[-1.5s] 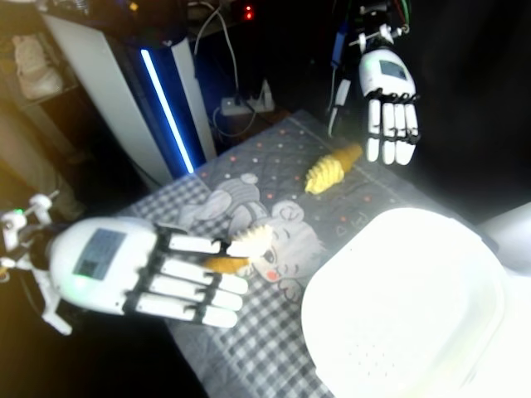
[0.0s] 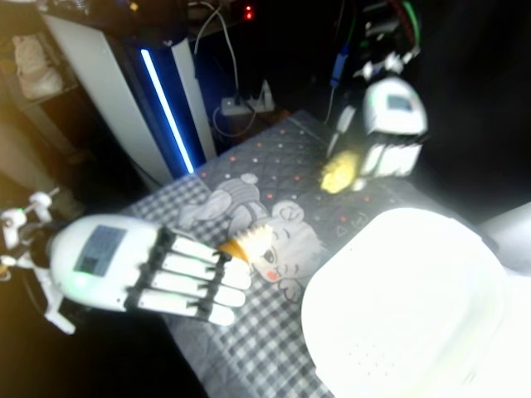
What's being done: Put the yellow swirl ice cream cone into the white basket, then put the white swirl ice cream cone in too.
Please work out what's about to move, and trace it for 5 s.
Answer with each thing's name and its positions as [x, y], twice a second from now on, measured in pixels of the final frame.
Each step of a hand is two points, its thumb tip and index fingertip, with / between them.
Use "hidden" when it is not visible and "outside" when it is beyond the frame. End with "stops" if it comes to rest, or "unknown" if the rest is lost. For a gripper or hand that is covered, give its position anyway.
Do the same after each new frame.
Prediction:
yellow swirl ice cream cone: [349, 167] [375, 201] [401, 236] [411, 248] stops
white swirl ice cream cone: [237, 253] [237, 253] [237, 253] [237, 253] [237, 253] [237, 253] [252, 255] [295, 258] hidden [392, 365] [391, 362]
left robot hand: [191, 236]/[248, 269] [197, 221]/[260, 243] [204, 206]/[272, 218] [217, 196]/[288, 197] [241, 224]/[288, 227] [249, 239]/[280, 248] [252, 249]/[294, 266] [325, 259]/[365, 274] [365, 250]/[443, 267] [306, 177]/[433, 180] [245, 104]/[346, 58]
right robot hand: [328, 156]/[356, 188] [347, 169]/[401, 207] [366, 182]/[446, 225] [374, 148]/[455, 171] [338, 125]/[392, 137] [336, 126]/[388, 139] [333, 128]/[385, 146] [325, 131]/[375, 152] [322, 130]/[372, 151] [329, 117]/[390, 126] [334, 99]/[407, 95]

